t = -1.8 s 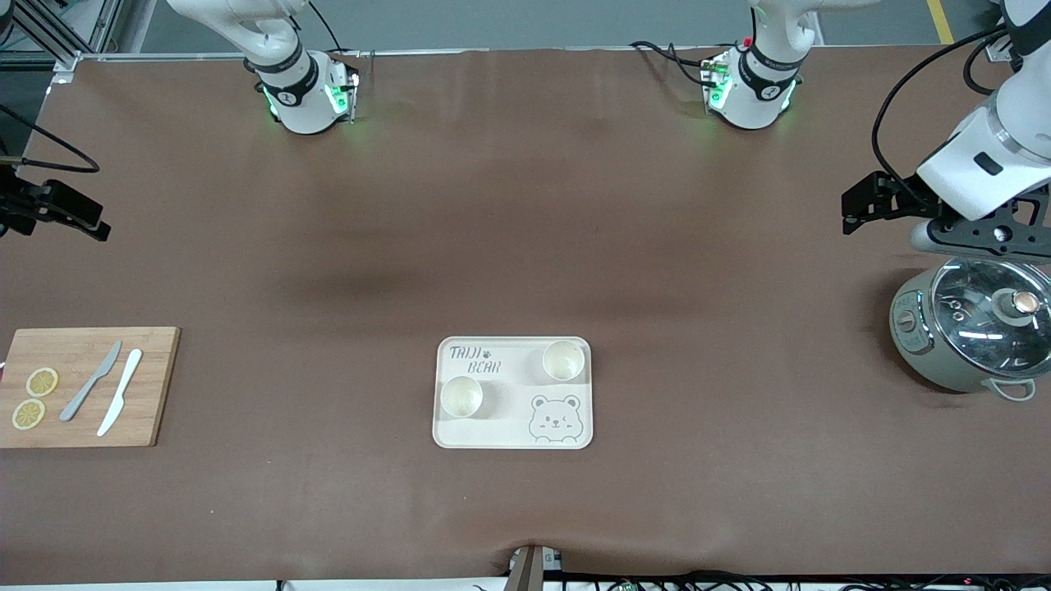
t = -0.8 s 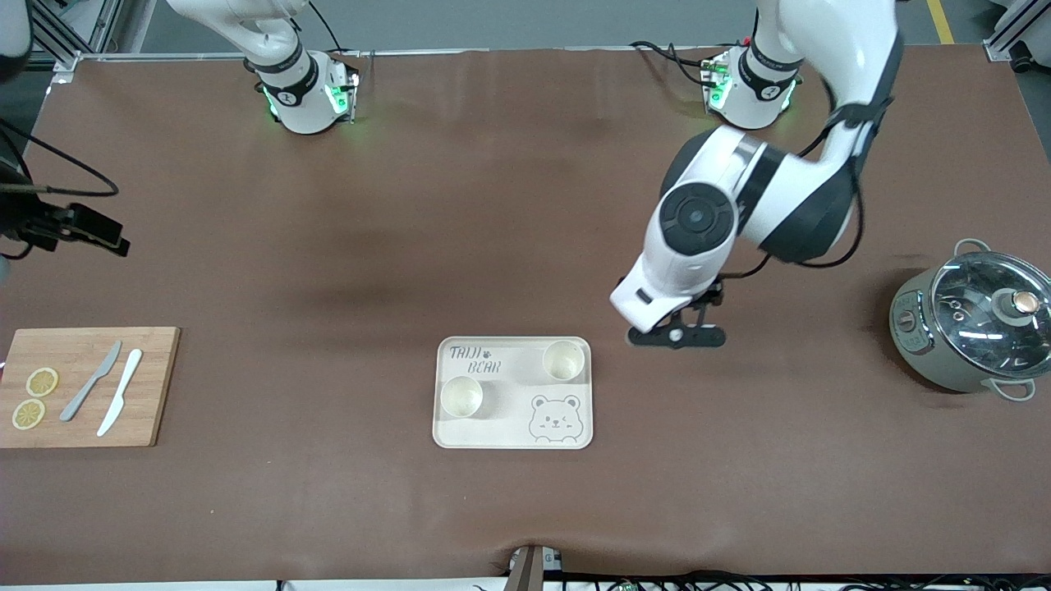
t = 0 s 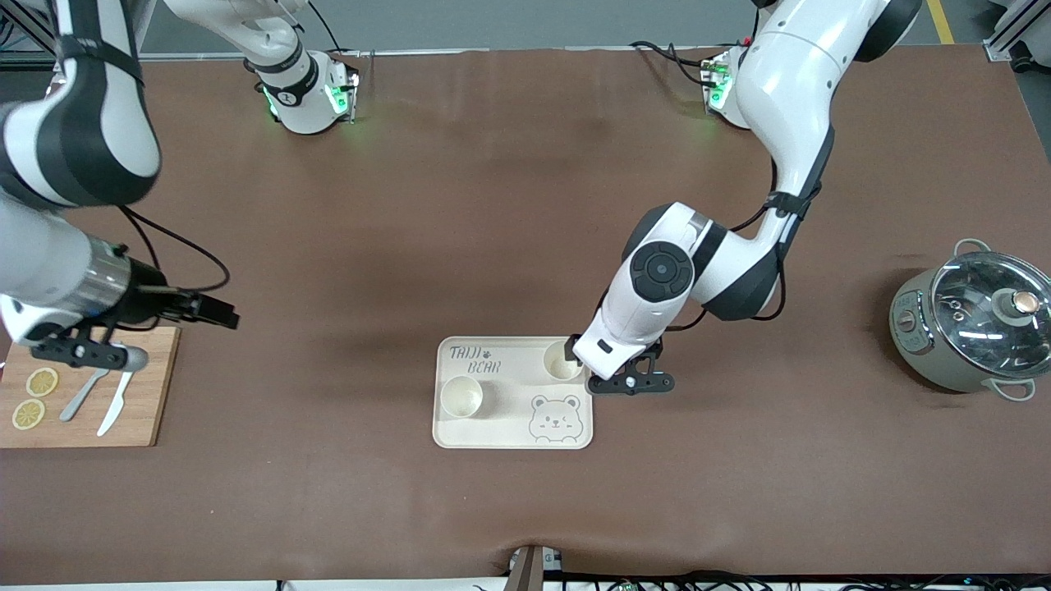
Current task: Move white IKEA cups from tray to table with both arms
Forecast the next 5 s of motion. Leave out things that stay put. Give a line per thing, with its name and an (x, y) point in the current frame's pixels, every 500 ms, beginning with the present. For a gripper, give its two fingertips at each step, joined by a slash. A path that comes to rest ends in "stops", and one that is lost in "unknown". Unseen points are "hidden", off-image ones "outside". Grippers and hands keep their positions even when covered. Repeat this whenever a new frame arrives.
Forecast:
white cup: (461, 397) (461, 397) (461, 397) (461, 398) (460, 400) (459, 402) (432, 412) (359, 432) (284, 442) (237, 437) (230, 430)
robot's left gripper: (580, 361)/(629, 360) (555, 363)/(602, 362) (550, 376)/(596, 377) (549, 380)/(595, 382) (548, 380)/(593, 382) (551, 376)/(597, 378) (558, 367)/(605, 370) (556, 358)/(602, 362) (558, 358)/(603, 362) (561, 360)/(603, 364) (577, 363)/(586, 363)
robot's right gripper: (183, 316)/(235, 322) (273, 366)/(318, 378) (357, 390)/(399, 403) (408, 388)/(449, 401) (414, 394)/(454, 402) (436, 397)/(443, 399) (424, 408)/(426, 408) (341, 433)/(342, 433) (260, 446)/(262, 446) (214, 444)/(215, 443) (207, 432)/(209, 432)

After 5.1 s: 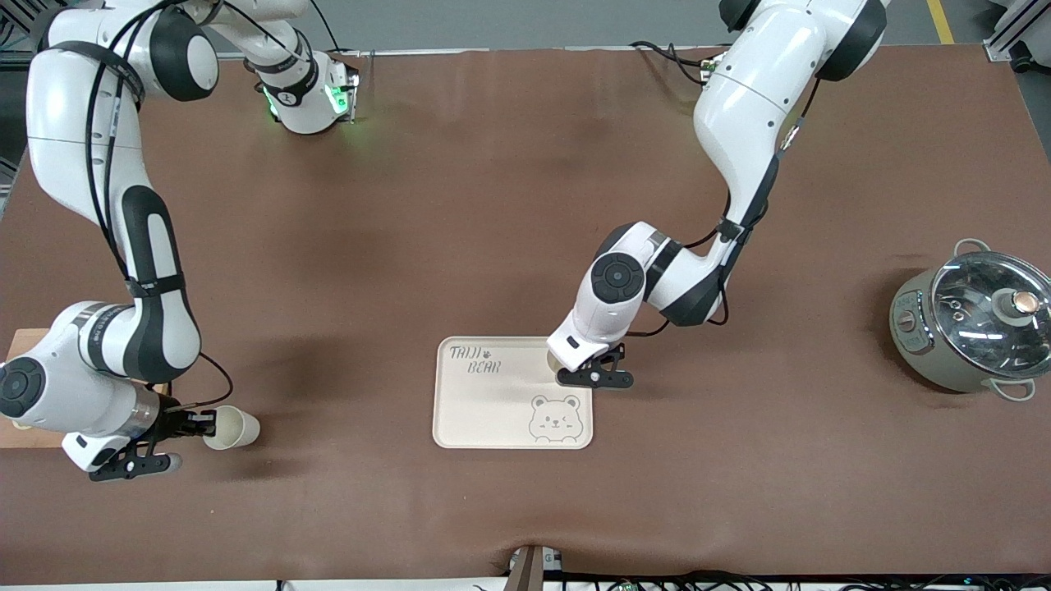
white cup: (567, 360) (583, 369) (648, 350) (696, 344) (707, 351) (700, 356) stops
robot's left gripper: (579, 363)/(583, 364) (599, 376)/(600, 376) (676, 361)/(678, 361) (718, 350)/(720, 350) (723, 359)/(725, 359) (715, 366)/(717, 366) (710, 367)/(712, 367) (701, 366)/(725, 376) (719, 357)/(766, 372) (771, 360)/(828, 368) (820, 342)/(883, 346)
robot's right gripper: (209, 432)/(211, 432) (194, 433)/(225, 428) (164, 444)/(213, 436) (107, 420)/(161, 416) (76, 374)/(133, 372) (52, 310)/(110, 311) (6, 263)/(73, 265) (16, 257)/(83, 260) (29, 244)/(93, 246) (39, 236)/(102, 237) (39, 236)/(103, 237)

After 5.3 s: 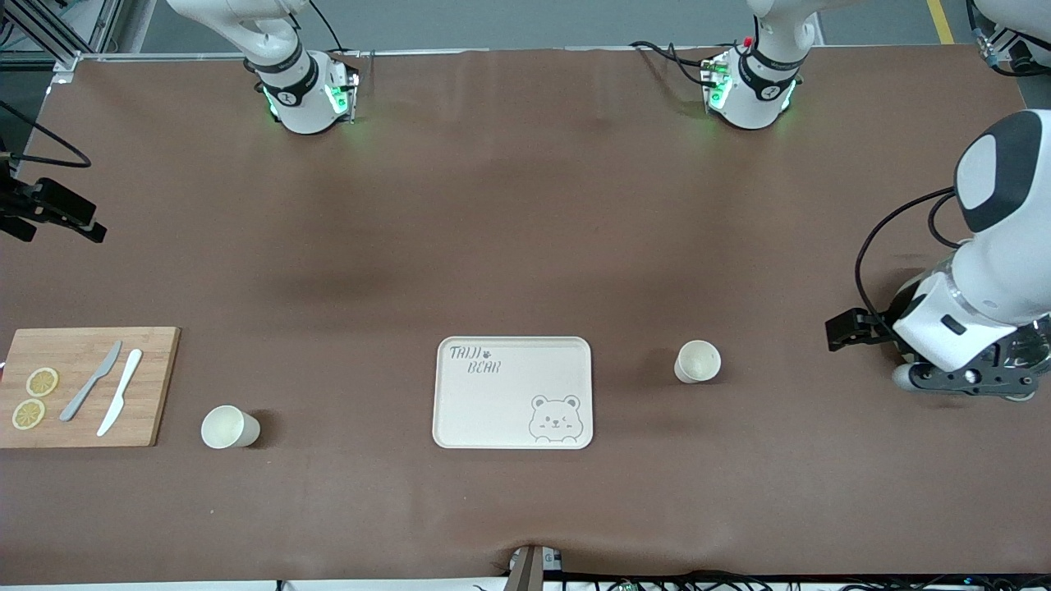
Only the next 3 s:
robot's left gripper: (834, 345)/(898, 348) (880, 311)/(953, 315) (878, 296)/(948, 301) (877, 273)/(948, 277) (883, 265)/(954, 269) (869, 263)/(939, 269) (862, 264)/(931, 270)

